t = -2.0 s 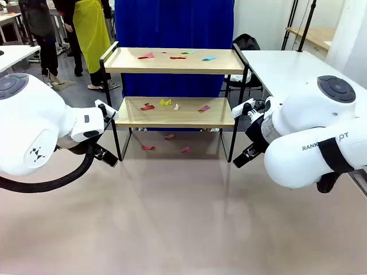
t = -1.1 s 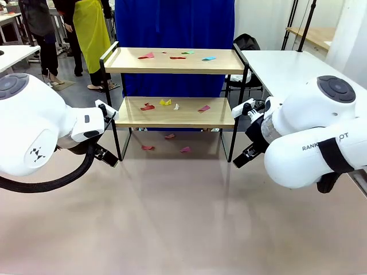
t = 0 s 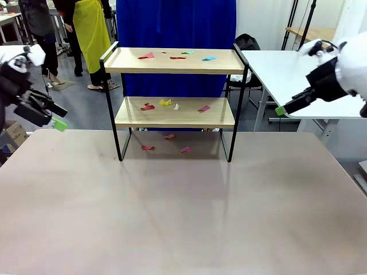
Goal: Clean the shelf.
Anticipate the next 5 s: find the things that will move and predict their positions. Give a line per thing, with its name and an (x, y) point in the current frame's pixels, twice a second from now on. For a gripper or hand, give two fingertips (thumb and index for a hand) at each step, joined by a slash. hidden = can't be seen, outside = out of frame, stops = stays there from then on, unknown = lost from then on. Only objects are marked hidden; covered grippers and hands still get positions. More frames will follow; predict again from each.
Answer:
robot's left gripper: (66, 129)/(66, 115) (56, 130)/(63, 115) (53, 131)/(61, 115) (57, 118)/(63, 105) (45, 115)/(52, 98) (38, 120)/(46, 104) (32, 116)/(39, 100) (26, 114)/(34, 98) stops
robot's right gripper: (293, 100)/(277, 111) (300, 108)/(291, 119) (298, 111)/(288, 121) (299, 99)/(292, 107) (309, 99)/(306, 108) (317, 100)/(315, 111) (321, 98)/(318, 109) (322, 95)/(319, 106) stops

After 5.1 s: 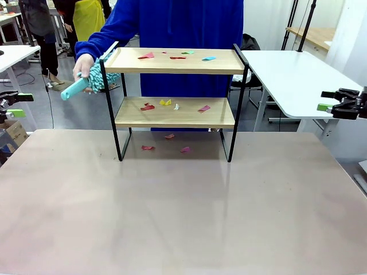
turquoise microfiber duster: (96, 76) (96, 77) (94, 75) (92, 69) (94, 69) (95, 69) (97, 69) (97, 69) (95, 69) (94, 70) (93, 71)
robot's left gripper: (25, 114)/(33, 98) (25, 114)/(33, 98) (25, 114)/(33, 98) (5, 76)/(13, 60) (21, 62)/(18, 52) (65, 86)/(53, 77) (61, 81)/(49, 71) (85, 80)/(66, 69) (86, 94)/(66, 85) (87, 97)/(70, 91) (85, 96)/(71, 91)

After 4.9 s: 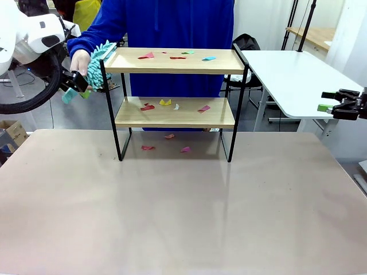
turquoise microfiber duster: (93, 70) (92, 74) (93, 75) (94, 76) (75, 73) (43, 83) (37, 121) (40, 159) stops
hand on the left: (83, 75)/(83, 87) (87, 74)/(83, 88) outside outside outside outside outside outside outside (156, 69)/(148, 74) (157, 45)/(147, 49)
robot's left gripper: (84, 95)/(73, 92) (77, 95)/(72, 93) (72, 95)/(68, 94) (73, 96)/(69, 95) (56, 92)/(53, 91) outside outside outside stops

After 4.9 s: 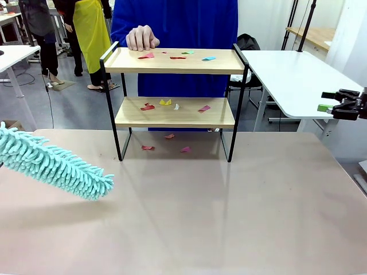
turquoise microfiber duster: (40, 159) (40, 159) (40, 159) (38, 147) (77, 50) (110, 24) (143, 7) (182, 3) (209, 2) (218, 11) (224, 25)
robot's left gripper: outside outside outside outside outside outside outside outside outside (228, 9)/(222, 13) (241, 38)/(235, 41)

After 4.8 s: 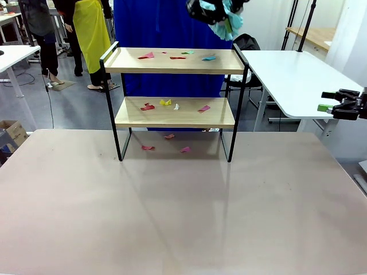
turquoise microfiber duster: (224, 17) (224, 38) (223, 50) (202, 49) (151, 45) (93, 37) (89, 16) (88, 22) (89, 9) (108, 58) (104, 121)
coral pink paper scrap: (147, 56) (147, 56) (147, 56) (147, 56) (147, 56) hidden (91, 163) (91, 163) (91, 163) (91, 163) hidden
tiny pink paper scrap: (164, 53) (164, 53) (164, 53) (164, 53) hidden hidden (108, 159) (108, 159) (108, 159) (108, 159) hidden
red paper scrap: (178, 58) (178, 58) (178, 58) (178, 58) hidden hidden (126, 158) (126, 158) (126, 158) (126, 158) hidden
green paper scrap: (188, 53) (188, 53) (188, 53) (188, 53) hidden (89, 92) (125, 166) (125, 166) (125, 166) (125, 166) hidden
blue paper scrap: (209, 58) hidden hidden hidden hidden hidden (123, 154) (123, 154) (123, 154) (123, 154) hidden
robot's left gripper: (237, 26)/(232, 29) (238, 57)/(232, 59) (234, 65)/(229, 67) (215, 64)/(210, 66) (154, 69)/(149, 69) (81, 60)/(75, 59) (77, 35)/(71, 34) (74, 38)/(68, 37) (52, 22)/(47, 21) (32, 63)/(31, 61) (22, 104)/(23, 100)

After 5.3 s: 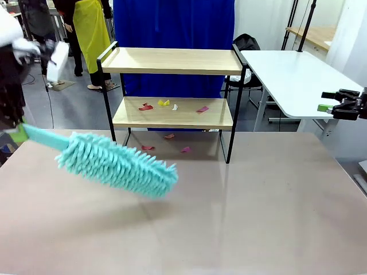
turquoise microfiber duster: (97, 160) (87, 172) (88, 173) (88, 173) (88, 173) (88, 173) (88, 173) (89, 172) (105, 150) (139, 124) (162, 112)
hand on the right: outside outside outside (186, 85)/(188, 89) (185, 89)/(187, 93) (184, 94)/(185, 99) (182, 100)/(183, 105) (182, 100)/(183, 105) (182, 100)/(183, 105) (192, 95)/(193, 99) (201, 89)/(203, 93)
robot's left gripper: (24, 136)/(26, 131) (14, 147)/(16, 143) (15, 148)/(17, 144) (15, 148)/(17, 144) (15, 148)/(17, 144) (15, 148)/(17, 144) (15, 148)/(17, 144) (15, 148)/(17, 144) (26, 141)/(27, 137) (90, 126)/(88, 123) (115, 124)/(112, 121)

